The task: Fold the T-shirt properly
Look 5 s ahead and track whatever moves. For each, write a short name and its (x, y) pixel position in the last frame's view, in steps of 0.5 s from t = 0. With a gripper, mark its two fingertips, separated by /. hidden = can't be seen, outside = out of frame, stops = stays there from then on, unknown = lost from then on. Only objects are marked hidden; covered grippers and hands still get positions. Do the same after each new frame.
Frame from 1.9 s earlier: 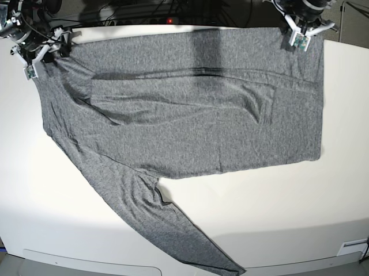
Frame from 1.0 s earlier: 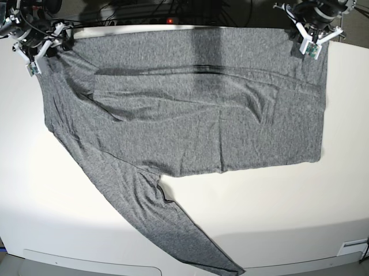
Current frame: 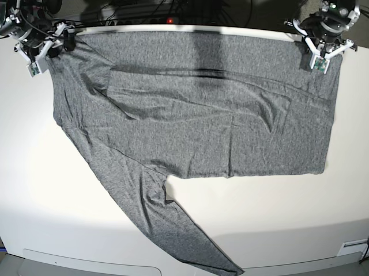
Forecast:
robot's left gripper: (309, 49)/(302, 46) (309, 52)/(302, 49) (311, 66)/(305, 62) (304, 89)/(297, 85) (295, 114)/(287, 111) (298, 139)/(290, 137) (329, 196)/(321, 194) (368, 230)/(362, 230) (346, 205)/(341, 206) (322, 183)/(311, 183) (326, 171)/(316, 171)
robot's right gripper: (71, 51)/(58, 57) (73, 59)/(60, 66) (75, 65)/(61, 73) (79, 79)/(65, 86) (83, 124)/(68, 130) (90, 126)/(75, 130) (90, 122)/(76, 126) (92, 130)/(77, 135) (93, 138)/(79, 143) (94, 129)/(80, 134) (104, 123)/(90, 128)

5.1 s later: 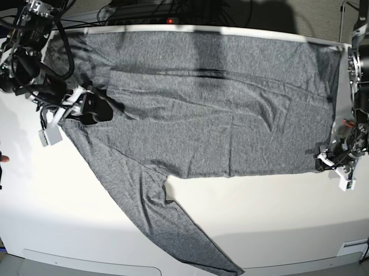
robot's left gripper: (327, 167)/(316, 167) (323, 163)/(313, 165) (317, 165)/(308, 167) (313, 166)/(313, 167) (313, 175)/(313, 175) stops
robot's right gripper: (106, 124)/(94, 130) (107, 124)/(94, 130) (107, 124)/(94, 130) (99, 136)/(85, 141) (89, 154)/(73, 156) (100, 179)/(84, 181) (108, 168)/(92, 169) (107, 174)/(91, 175) (100, 176)/(83, 178) (104, 171)/(96, 172) (100, 172)/(100, 172)

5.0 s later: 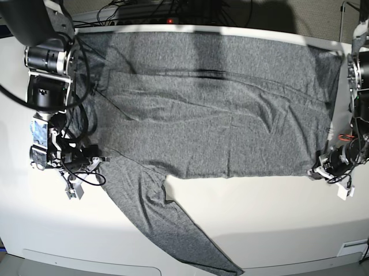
grey long-sleeved T-shirt: (186, 118) (186, 120) (186, 120) (181, 112) (177, 105) (174, 102) (170, 98) (169, 96) stops
robot's left gripper: (313, 176)/(313, 176) (319, 178)/(319, 179) (317, 170)/(316, 170) (322, 147)/(321, 146) (327, 137)/(326, 136) (323, 112)/(323, 111) (322, 94)/(321, 93) (330, 94)/(329, 94) (330, 92)/(329, 91) (337, 88)/(331, 83) (328, 128)/(321, 123)
robot's right gripper: (100, 172)/(100, 172) (98, 178)/(98, 179) (94, 163)/(93, 163) (68, 145)/(68, 145) (56, 131)/(56, 131) (63, 109)/(62, 109) (62, 91)/(61, 91) (58, 87)/(57, 88) (63, 72)/(50, 79) (73, 82)/(54, 92) (73, 182)/(52, 185)

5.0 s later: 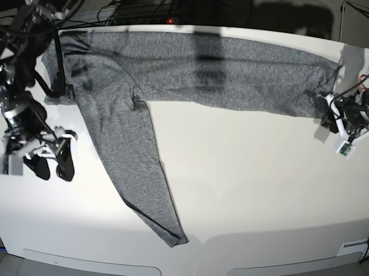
grey long-sleeved T-shirt: (168, 95) (168, 95) (169, 95) (173, 92) (182, 82) (183, 81) stops
robot's left gripper: (328, 128)/(321, 123) (312, 159)/(304, 155) (312, 156)/(305, 152) (312, 156)/(305, 152) (312, 156)/(305, 152) (312, 156)/(305, 152) (311, 161)/(304, 157) (302, 164)/(295, 161) (235, 193)/(223, 189) (189, 182)/(178, 177) (199, 169)/(189, 164)
robot's right gripper: (73, 182)/(52, 185) (122, 210)/(111, 211) (130, 197)/(130, 197) (170, 172)/(170, 172) (225, 128)/(225, 128) (237, 104)/(237, 104) (239, 110)/(236, 116) (190, 164)/(177, 173) (82, 179)/(69, 179) (48, 173)/(36, 173) (38, 175)/(26, 175)

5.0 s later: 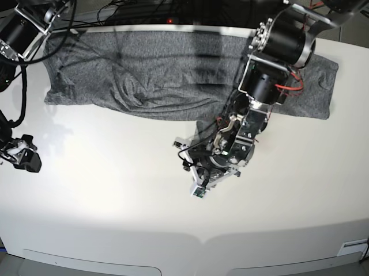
grey long-sleeved T-shirt: (184, 79) (186, 80) (189, 80) (189, 80) (189, 80) (190, 81) (190, 82) (190, 83) stops
robot's left gripper: (199, 169)/(189, 164) (240, 169)/(230, 164) (269, 176)/(259, 171) (263, 201)/(255, 193) (280, 181)/(278, 169) (275, 178)/(275, 166) (278, 166)/(279, 155) (281, 168)/(281, 168) (290, 185)/(290, 176) (289, 183)/(289, 175) (293, 180)/(292, 178)
robot's right gripper: (38, 175)/(26, 175) (38, 175)/(26, 175) (38, 175)/(26, 175) (37, 175)/(26, 175) (42, 177)/(31, 177) (42, 175)/(31, 175) (44, 175)/(34, 175) (45, 174)/(34, 174) stops

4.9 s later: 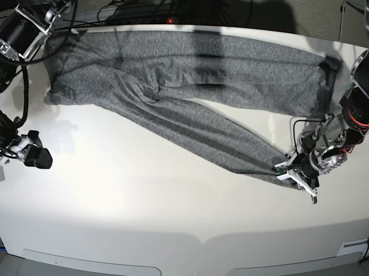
robot's left gripper: (293, 181)/(292, 173) (300, 193)/(300, 193) (292, 198)/(292, 198) (293, 198)/(293, 198) (293, 198)/(293, 198) (293, 198)/(293, 198) (294, 198)/(293, 198) (311, 210)/(311, 210) (324, 188)/(324, 188) (304, 185)/(304, 185) (302, 185)/(302, 185)
robot's right gripper: (46, 171)/(35, 172) (51, 169)/(40, 170) (101, 142)/(87, 152) (120, 118)/(110, 127) (115, 123)/(115, 123) (125, 119)/(117, 127) (129, 119)/(127, 121) (131, 127)/(130, 127) (135, 132)/(135, 132) (127, 124)/(119, 131) (123, 123)/(123, 123)

